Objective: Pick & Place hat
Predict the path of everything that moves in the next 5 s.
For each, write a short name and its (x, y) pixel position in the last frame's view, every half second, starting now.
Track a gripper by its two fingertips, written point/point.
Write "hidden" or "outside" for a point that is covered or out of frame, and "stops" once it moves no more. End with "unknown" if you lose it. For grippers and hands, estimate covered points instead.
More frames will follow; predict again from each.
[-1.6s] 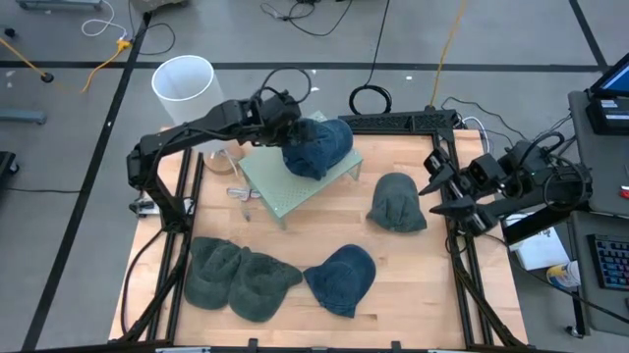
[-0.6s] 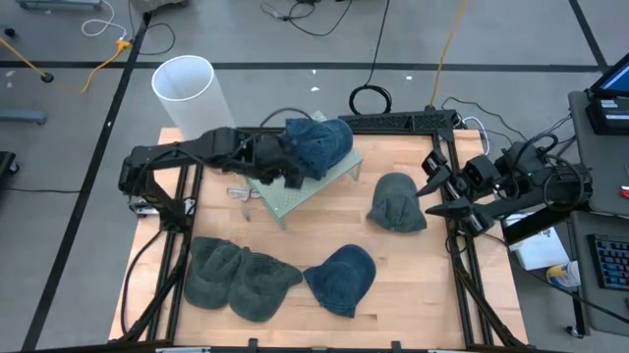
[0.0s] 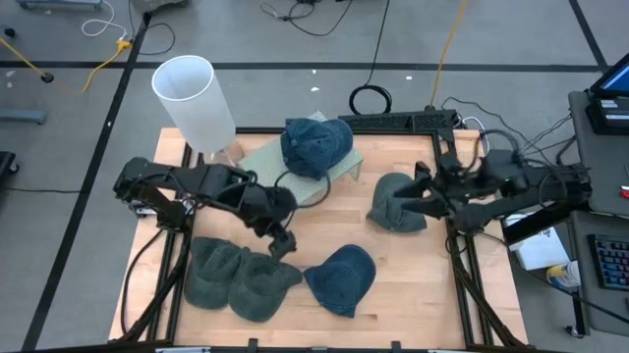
blue denim cap: (341, 279) (341, 279) (341, 279) (341, 279) (341, 279) (341, 280) (340, 280) (342, 278) (352, 262) (363, 243) (376, 226)
robot's left gripper: (285, 233)/(295, 251) (274, 261)/(279, 284) (268, 272)/(272, 295) (267, 274)/(269, 298) (267, 274)/(269, 298) (266, 276)/(268, 299) (264, 278)/(266, 301) (263, 279)/(267, 301) (265, 280)/(270, 299) (297, 255)/(306, 272) (318, 224)/(329, 243)
robot's right gripper: (401, 206)/(394, 196) (380, 226)/(383, 216) (369, 243)/(376, 236) (376, 249)/(384, 243) (377, 247)/(385, 242) (366, 259)/(374, 254) (355, 271)/(362, 263) (360, 269)/(360, 268) (378, 263)/(378, 263) (393, 241)/(393, 241) (420, 223)/(420, 223)

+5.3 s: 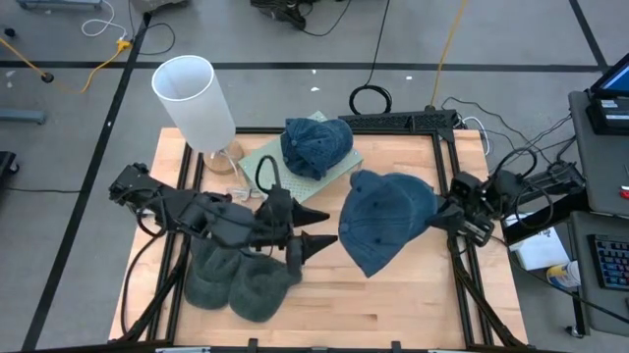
blue denim cap: (385, 218) (385, 217) (382, 213) (379, 212) (376, 219) (355, 233) (330, 222) (331, 176) (325, 118) (322, 100) (319, 105)
robot's left gripper: (331, 215)/(339, 237) (345, 213)/(346, 234) (345, 219)/(346, 232) (345, 223)/(346, 227) (345, 225)/(345, 227) (345, 228)/(345, 229) (344, 202)/(345, 203) (342, 149)/(342, 149) (330, 83)/(331, 83) (317, 45)/(317, 44) (319, 81)/(320, 80)
robot's right gripper: (426, 220)/(426, 220) (425, 221)/(425, 221) (420, 218)/(420, 217) (417, 217)/(417, 217) (421, 226)/(417, 223) (401, 241)/(390, 232) (396, 252)/(391, 243) stops

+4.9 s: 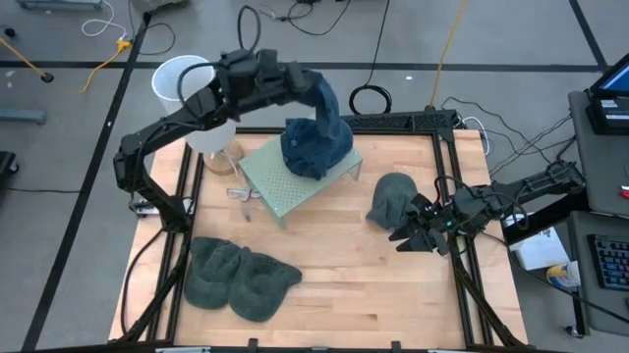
blue denim cap: (320, 103) (313, 113) (320, 130) (316, 141) (313, 149) stops
robot's left gripper: (320, 76)/(321, 75) (315, 86)/(316, 85) (327, 103)/(328, 102) (309, 128)/(310, 128) (301, 140)/(303, 140) (305, 152)/(307, 152) (297, 142)/(308, 142) (294, 147)/(312, 149) (295, 181)/(308, 195) (290, 222)/(297, 243) (277, 236)/(280, 256)
robot's right gripper: (397, 249)/(390, 240) (395, 247)/(389, 239) (395, 248)/(389, 239) (395, 248)/(389, 239) (395, 249)/(388, 238) (396, 251)/(388, 239) (398, 254)/(390, 243) (397, 253)/(390, 242) (397, 252)/(390, 243) (387, 229)/(389, 221) (382, 202)/(389, 194)

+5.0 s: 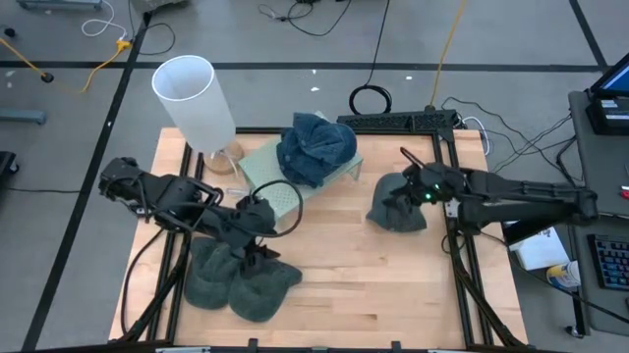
dark green cap: (396, 203) (396, 203) (396, 203) (396, 203) (396, 204) (398, 206) (399, 209) (402, 217) (405, 225) (393, 222) (371, 210)
robot's left gripper: (277, 236)/(280, 256) (270, 231)/(272, 253) (265, 233)/(264, 255) (261, 236)/(259, 260) (261, 236)/(259, 260) (259, 240)/(257, 264) (256, 246)/(253, 269) (256, 246)/(253, 269) (258, 243)/(256, 265) (263, 231)/(268, 250) (281, 226)/(286, 240)
robot's right gripper: (382, 202)/(389, 194) (383, 173)/(390, 164) (384, 154)/(390, 147) (393, 162)/(398, 157) (399, 171)/(403, 167) (395, 178)/(397, 174) (406, 190)/(407, 186) (414, 193)/(414, 193) (412, 204)/(412, 204) (416, 215)/(416, 215) (407, 208)/(407, 208)

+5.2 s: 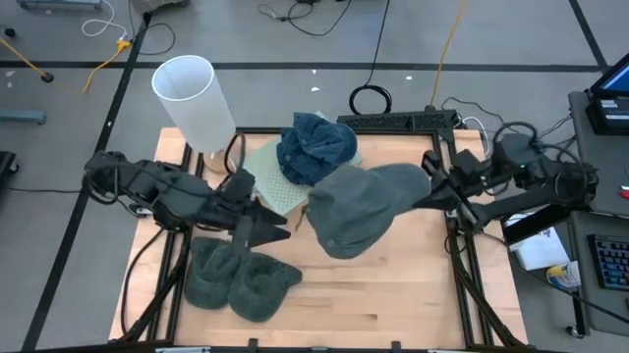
dark green cap: (362, 206) (379, 147) (396, 88) (367, 81) (345, 98) (344, 104) (347, 107) (335, 128) (310, 157) (282, 186) (268, 195)
robot's left gripper: (289, 222)/(292, 235) (298, 191)/(296, 197) (298, 128)/(291, 124) (310, 112)/(298, 102) (310, 110)/(292, 98) (313, 117)/(300, 104) (313, 124)/(313, 124) (308, 121)/(308, 121) (294, 139)/(294, 139) (280, 167)/(280, 167) (253, 187)/(253, 187)
robot's right gripper: (412, 203)/(412, 203) (418, 147)/(418, 147) (446, 110)/(446, 110) (407, 114)/(408, 114) (389, 123)/(389, 123) (394, 123)/(394, 122) (387, 129)/(387, 129) (382, 157)/(387, 146) (399, 193)/(401, 175) (403, 197)/(404, 179) (402, 197)/(403, 180)

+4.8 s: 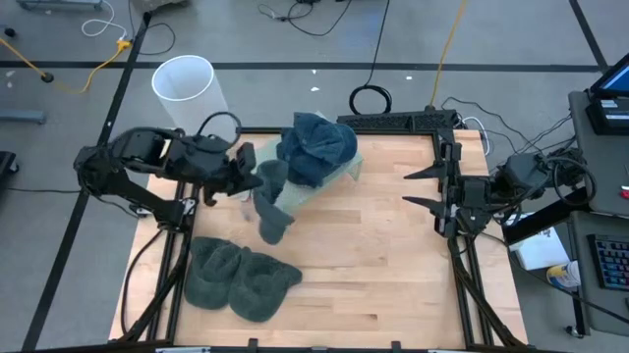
dark green cap: (272, 201) (262, 185) (260, 178) (264, 177) stops
robot's left gripper: (263, 183)/(263, 183) (243, 173)/(243, 173) (265, 158)/(265, 158) (280, 150)/(280, 150) (290, 152)/(291, 152) (294, 154)/(298, 152) (291, 155)/(303, 152) (285, 162)/(298, 162) (277, 200)/(284, 209) (260, 248)/(259, 263) (245, 257)/(244, 278)
robot's right gripper: (403, 197)/(404, 179) (401, 200)/(401, 183) (401, 202)/(401, 186) (403, 206)/(402, 191) (403, 206)/(402, 191) (402, 206)/(402, 191) (402, 207)/(402, 191) (402, 207)/(402, 191) (402, 207)/(402, 191) (394, 212)/(393, 197) (381, 213)/(381, 199)

